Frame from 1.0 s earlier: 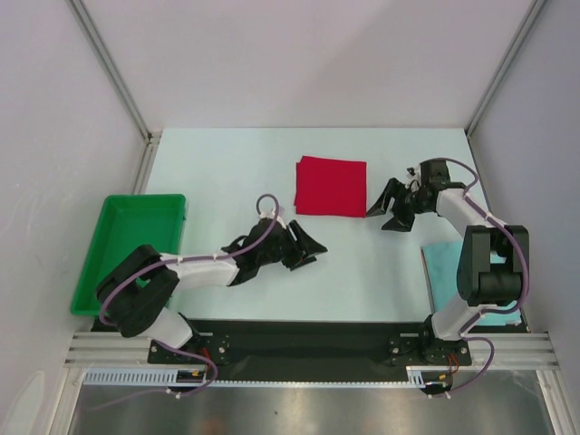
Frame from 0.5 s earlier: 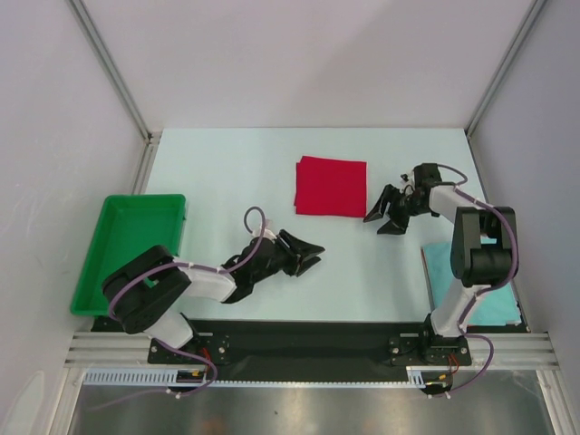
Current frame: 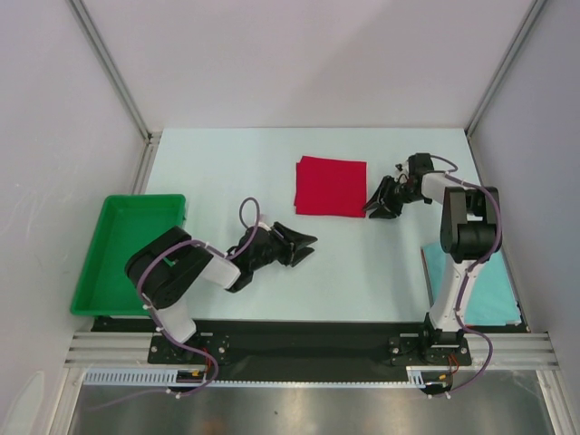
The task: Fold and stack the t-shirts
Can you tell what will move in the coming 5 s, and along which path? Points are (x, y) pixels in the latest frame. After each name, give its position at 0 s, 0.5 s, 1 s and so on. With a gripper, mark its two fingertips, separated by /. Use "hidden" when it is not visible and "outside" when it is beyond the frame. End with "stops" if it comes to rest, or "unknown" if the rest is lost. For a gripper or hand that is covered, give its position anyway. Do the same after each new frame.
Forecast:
red t-shirt: (331, 187) (330, 188) (331, 194) (332, 196) (332, 196) (332, 194) (332, 191) (333, 192) (333, 196) (342, 209) (382, 218)
robot's left gripper: (313, 247)/(316, 238) (316, 242)/(319, 231) (325, 243)/(331, 229) (338, 239)/(345, 227) (342, 233)/(344, 229) (338, 223)/(338, 223) (340, 215)/(340, 215) (339, 214)/(339, 214) (338, 215)/(338, 215) (327, 233)/(332, 227) (314, 262)/(320, 258)
robot's right gripper: (363, 210)/(370, 216) (355, 219)/(355, 219) (358, 222)/(364, 229) (379, 215)/(385, 222) (372, 215)/(386, 230) (361, 203)/(373, 221) (353, 195)/(362, 214) (350, 191)/(356, 207) (354, 191)/(357, 200) (369, 201)/(369, 201) (415, 200)/(415, 200)

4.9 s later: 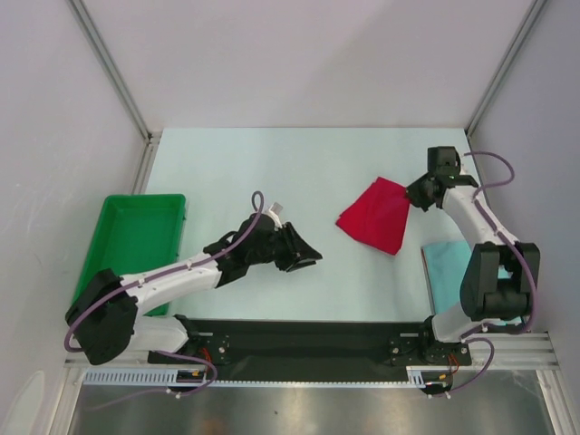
red t-shirt: (377, 216) (415, 237) (439, 235) (450, 234) (457, 237) (462, 242) (464, 255) (465, 268) (466, 276) stops
robot's left gripper: (315, 260)/(320, 255) (311, 280)/(317, 278) (301, 278)/(306, 276) (299, 279)/(304, 277) (300, 281)/(304, 278) (300, 280)/(305, 277) (300, 282)/(304, 279) (297, 289)/(302, 286) (290, 289)/(296, 287) (278, 305)/(284, 303) (271, 290)/(269, 292)
robot's right gripper: (408, 198)/(408, 198) (448, 210)/(448, 210) (469, 203)/(469, 203) (479, 207)/(479, 207) (492, 209)/(492, 209) (497, 219)/(497, 219) (496, 241)/(496, 241) (498, 273)/(503, 293) (472, 241)/(490, 273) (342, 271)/(367, 282) (344, 277)/(356, 289)

